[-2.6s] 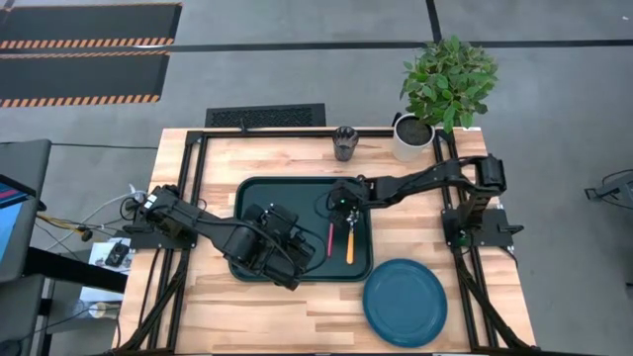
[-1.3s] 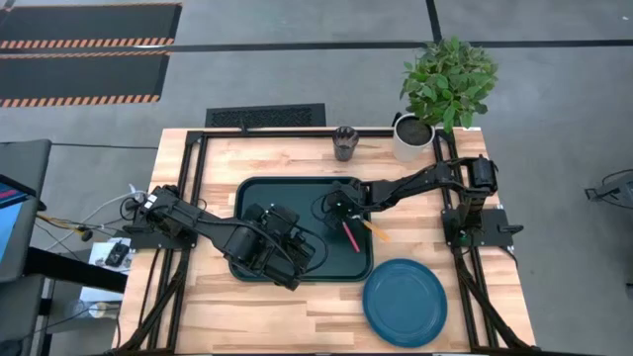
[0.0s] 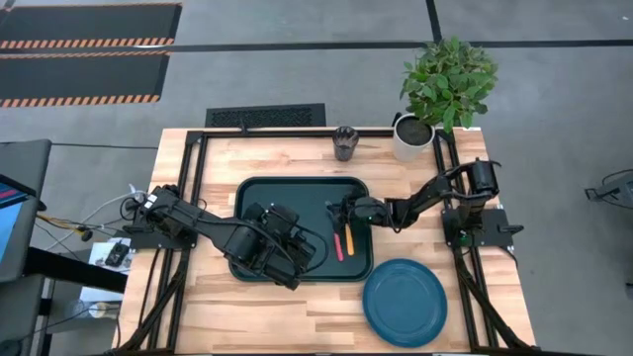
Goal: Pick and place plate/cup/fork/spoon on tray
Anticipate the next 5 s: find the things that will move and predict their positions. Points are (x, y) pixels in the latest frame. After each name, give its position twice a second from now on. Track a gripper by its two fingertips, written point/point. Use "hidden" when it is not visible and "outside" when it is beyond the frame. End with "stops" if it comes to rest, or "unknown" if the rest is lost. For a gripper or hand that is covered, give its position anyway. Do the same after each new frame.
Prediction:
robot's left gripper: (286, 219)/(300, 229) (287, 220)/(301, 230) (285, 210)/(297, 220) (318, 186)/(326, 196) (320, 190)/(327, 198) (322, 198)/(328, 207) (322, 204)/(328, 212) (326, 208)/(328, 210) (327, 211)/(328, 212) (326, 204)/(326, 204) (329, 203)/(329, 203)
robot's right gripper: (326, 207)/(327, 206) (325, 206)/(329, 202) (352, 219)/(355, 213) (386, 235)/(389, 228) stops

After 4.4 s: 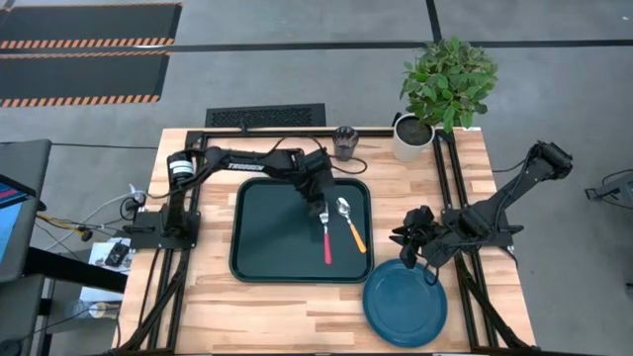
robot's left gripper: (324, 204)/(324, 205) (328, 204)/(328, 204) (327, 204)/(327, 204) (327, 207)/(327, 208) (327, 201)/(328, 203) (327, 199)/(329, 207) (326, 199)/(328, 207) (316, 202)/(317, 211) (307, 193)/(308, 205) (298, 217)/(299, 228) (283, 236)/(284, 242)
robot's right gripper: (389, 239)/(392, 232) (389, 239)/(392, 232) (388, 239)/(392, 232) (389, 238)/(392, 232) (389, 238)/(392, 232) (383, 234)/(387, 228) (365, 227)/(368, 223) (358, 230)/(360, 226) (345, 238)/(347, 234) (346, 245)/(348, 241) (345, 245)/(347, 241)

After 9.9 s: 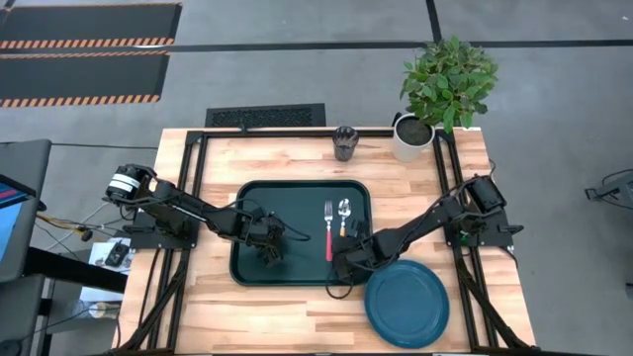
robot's left gripper: (277, 241)/(277, 241) (278, 241)/(278, 241) (278, 240)/(278, 240) (279, 240)/(279, 240) (287, 236)/(291, 243) (298, 242)/(303, 253) stops
robot's right gripper: (337, 251)/(338, 247) (337, 251)/(338, 246) (338, 253)/(339, 248) (338, 254)/(340, 249) (356, 251)/(358, 245) (417, 263)/(426, 253) (424, 270)/(432, 260) (425, 270)/(431, 261) (423, 274)/(428, 264) (425, 276)/(430, 267) (419, 281)/(424, 271)

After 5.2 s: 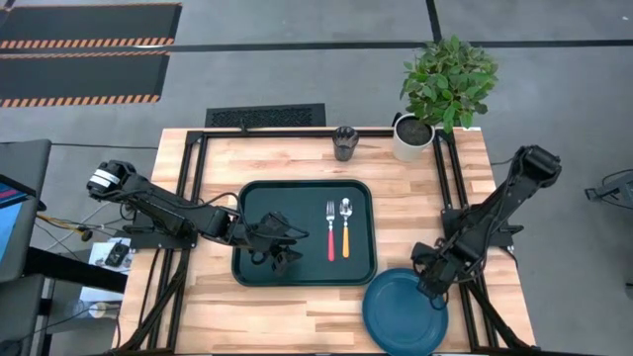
blue plate: (405, 312) (409, 314) (393, 301) (363, 271) (350, 249) (339, 246) (323, 250) (306, 251) (285, 242) (280, 242) (277, 243)
robot's left gripper: (296, 243)/(302, 255) (296, 243)/(302, 255) (298, 237)/(305, 247) (310, 230)/(315, 242) (310, 229)/(315, 240) (309, 231)/(314, 240) (304, 227)/(304, 228) (278, 233)/(278, 233) (258, 221)/(258, 221) (254, 225)/(254, 225) (248, 223)/(252, 226)
robot's right gripper: (421, 281)/(426, 272) (425, 279)/(425, 279) (412, 269)/(412, 269) (392, 243)/(392, 243) (379, 222)/(379, 222) (373, 218)/(373, 218) (367, 222)/(370, 217) (371, 218)/(377, 206) (368, 228)/(374, 216) stops

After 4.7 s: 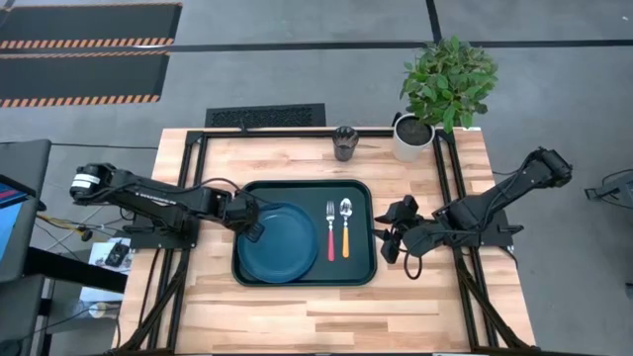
grey translucent cup: (344, 143) (344, 143) (344, 143) (344, 143) (344, 143) (343, 147) (339, 150) (335, 158) (332, 166) stops
robot's left gripper: (251, 224)/(252, 225) (248, 222)/(254, 227) (247, 223)/(258, 231) (248, 216)/(260, 225) (258, 195)/(270, 204) (261, 189)/(274, 197) (269, 177)/(282, 185) (299, 156)/(309, 170) (311, 165)/(318, 180) (313, 153)/(321, 167) (321, 154)/(330, 168)
robot's right gripper: (368, 230)/(374, 219) (369, 230)/(374, 219) (368, 225)/(374, 215) (360, 197)/(367, 187) (354, 149)/(364, 145) (346, 142)/(355, 139) (346, 145)/(347, 144) (343, 150)/(344, 149) (340, 158)/(341, 157) stops

